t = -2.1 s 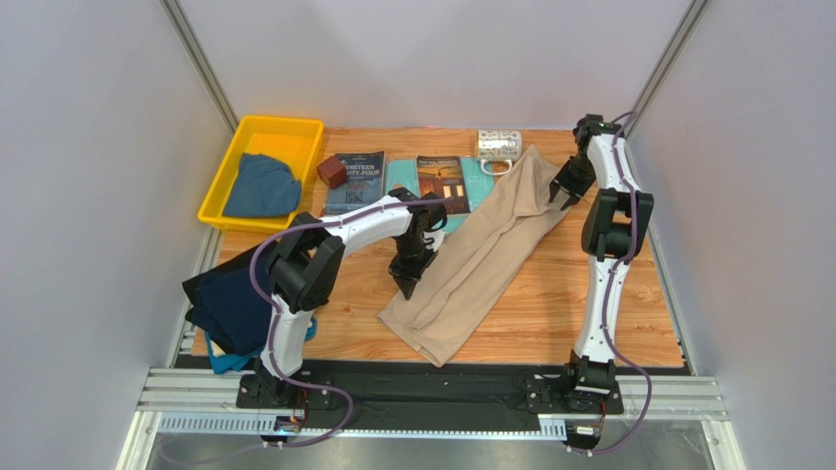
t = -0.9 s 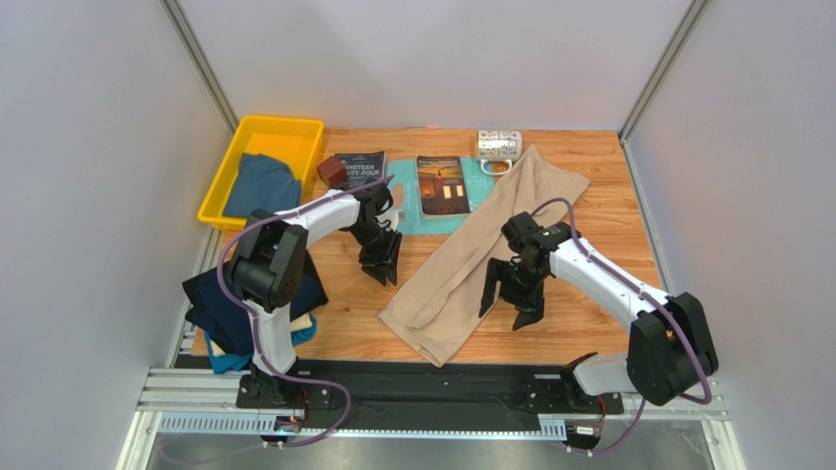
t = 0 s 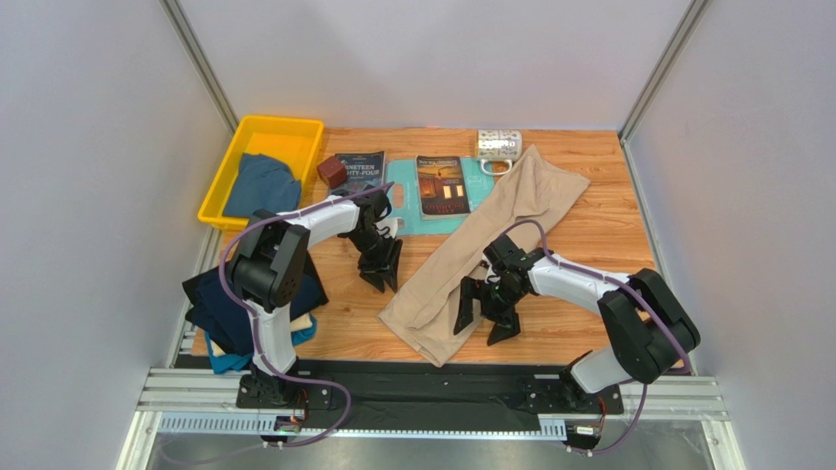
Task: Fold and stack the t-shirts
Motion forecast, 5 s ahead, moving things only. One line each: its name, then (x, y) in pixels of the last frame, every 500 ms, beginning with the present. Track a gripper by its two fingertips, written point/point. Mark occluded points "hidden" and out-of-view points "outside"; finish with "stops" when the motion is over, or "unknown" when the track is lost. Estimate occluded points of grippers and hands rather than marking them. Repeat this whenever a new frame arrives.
tan t-shirt: (483, 256) (483, 256) (484, 256) (485, 256) (485, 255) (485, 255) (485, 255) (485, 256) (485, 256) (500, 238) (510, 226)
robot's left gripper: (386, 291)/(397, 291) (392, 300)/(402, 299) (396, 311)/(404, 309) (397, 312)/(402, 310) (397, 312)/(402, 311) (397, 313)/(401, 312) (398, 314)/(401, 313) (399, 315)/(400, 314) (399, 313)/(399, 313) (412, 275)/(412, 275) (430, 243)/(430, 243)
robot's right gripper: (454, 333)/(486, 343) (434, 351)/(463, 361) (426, 359)/(456, 370) (432, 355)/(460, 364) (431, 333)/(457, 346) (429, 328)/(447, 337) (452, 341)/(462, 346) (443, 341)/(449, 343) (458, 345)/(458, 345) (460, 322)/(460, 322) (478, 291)/(478, 291)

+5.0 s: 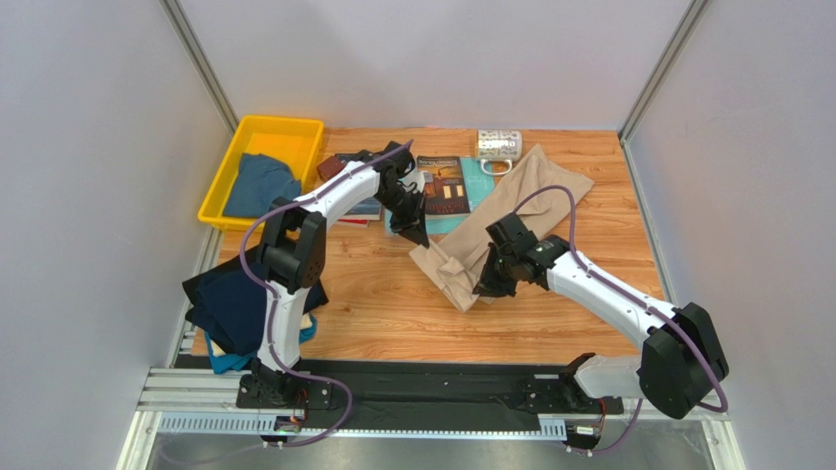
robot's left gripper: (428, 247)/(428, 247) (448, 233)/(448, 233) (475, 229)/(475, 229) (476, 232)/(476, 232) (464, 229)/(472, 226) (428, 215)/(437, 211) (445, 234)/(454, 231) (451, 248)/(458, 246) (453, 255)/(456, 254) (451, 261)/(452, 260) (452, 262)/(453, 262)
robot's right gripper: (477, 293)/(477, 293) (495, 276)/(495, 276) (509, 276)/(509, 276) (512, 276)/(512, 276) (509, 265)/(514, 267) (508, 257)/(512, 259) (500, 267)/(513, 272) (483, 278)/(501, 284) (490, 266)/(491, 266) (509, 251)/(509, 251) (525, 254)/(525, 254)

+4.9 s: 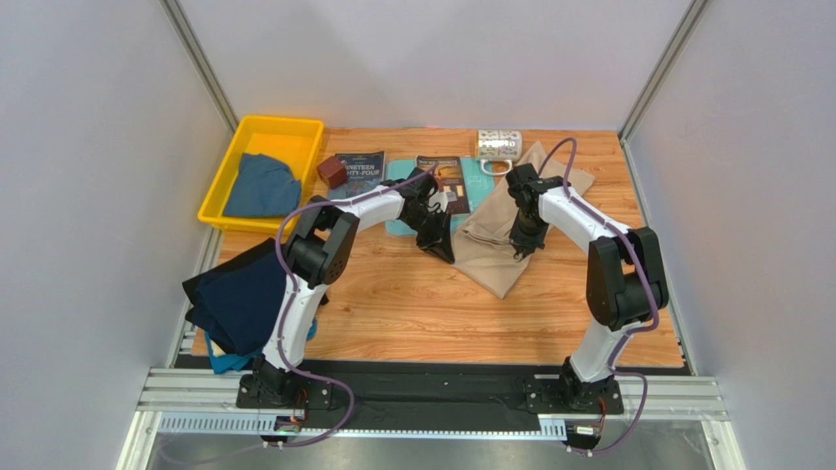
tan t-shirt: (520, 217) (521, 214) (521, 215) (519, 215) (519, 215) (520, 215) (520, 215) (519, 217) (510, 228) (490, 256) (483, 266)
robot's left gripper: (452, 262)/(453, 261) (451, 264)/(451, 264) (451, 260)/(452, 260) (468, 245)/(469, 245) (469, 255)/(469, 255) (466, 256)/(466, 256) (463, 258)/(463, 258) (461, 260)/(461, 260) (450, 265)/(450, 265) (427, 294)/(427, 294) (425, 308)/(426, 308)
robot's right gripper: (524, 254)/(524, 254) (537, 241)/(537, 241) (533, 243)/(533, 243) (527, 245)/(527, 245) (522, 252)/(522, 252) (525, 243)/(525, 243) (534, 243)/(534, 243) (536, 243)/(542, 248) (558, 233)/(571, 241) (560, 230)/(572, 237) (541, 235)/(554, 242)

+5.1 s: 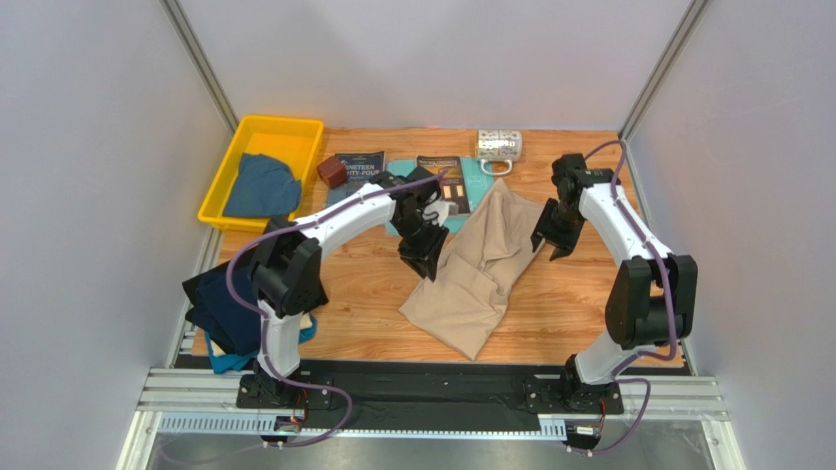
robot's left gripper: (426, 278)/(433, 280) (405, 254)/(411, 254) (410, 242)/(416, 242) (405, 253)/(411, 252) (402, 247)/(408, 246) (396, 246)/(405, 245) (396, 248)/(406, 247) (396, 270)/(407, 268) (398, 289)/(410, 286) (400, 293)/(412, 290) (398, 308)/(409, 304)
robot's right gripper: (537, 251)/(551, 258) (537, 295)/(551, 303) (544, 306)/(556, 317) (540, 320)/(551, 331) (533, 321)/(543, 332) (527, 326)/(541, 338) (511, 329)/(532, 342) (480, 332)/(503, 339) (474, 346)/(496, 350) (468, 347)/(489, 350) (458, 345)/(478, 349)

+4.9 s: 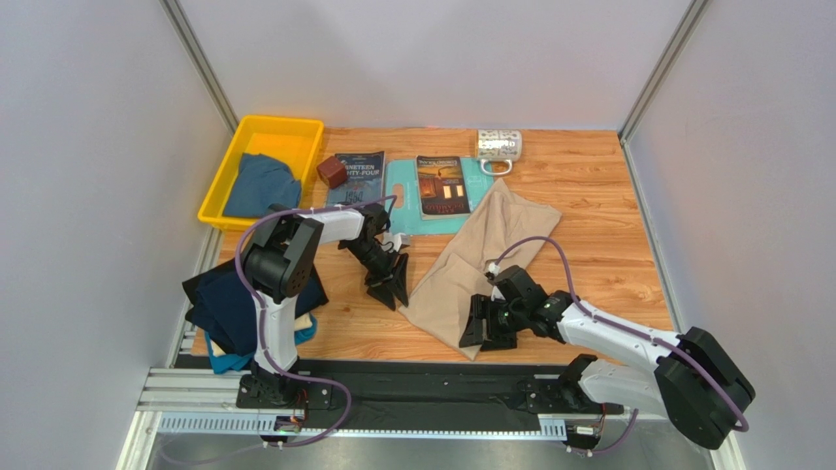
robot's right gripper: (461, 347)/(481, 349) (454, 345)/(474, 349) (460, 352)/(480, 357) (478, 365)/(500, 372) (480, 355)/(503, 359) (484, 362)/(507, 365) (476, 354)/(499, 356) (467, 348)/(490, 349) (458, 352)/(479, 354) (459, 353)/(474, 357) (457, 358)/(457, 358)

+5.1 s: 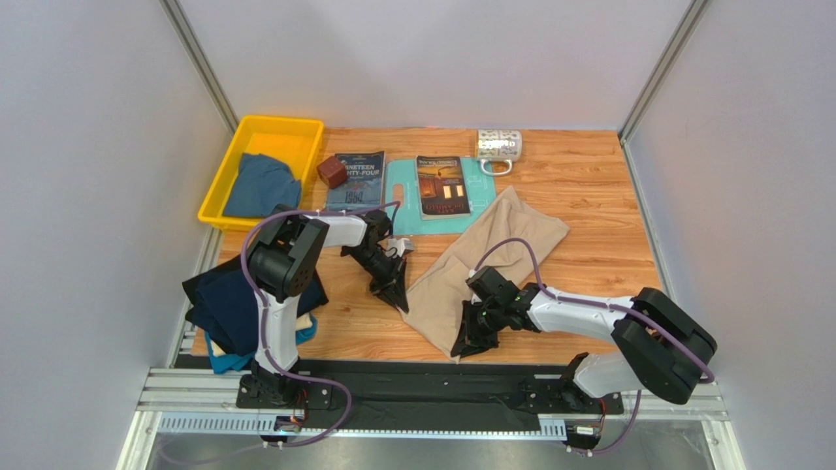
tan t-shirt: (481, 269) (493, 253) (504, 235) (515, 224) (514, 226) (504, 232) (487, 256) (476, 265) (474, 266) (472, 267) (465, 270)
robot's left gripper: (408, 312)/(408, 312) (423, 278)/(423, 278) (443, 236)/(443, 236) (480, 204)/(480, 204) (481, 222)/(481, 222) (446, 251)/(446, 251) (418, 299)/(418, 299) (407, 314)/(409, 314) (403, 321)/(405, 321) stops
robot's right gripper: (457, 356)/(457, 356) (471, 330)/(471, 330) (493, 291)/(493, 291) (532, 254)/(532, 254) (531, 258)/(531, 258) (504, 295)/(504, 295) (479, 338)/(486, 340) (478, 320)/(498, 325) (494, 310)/(516, 314) (497, 299)/(498, 299) (493, 268)/(493, 268)

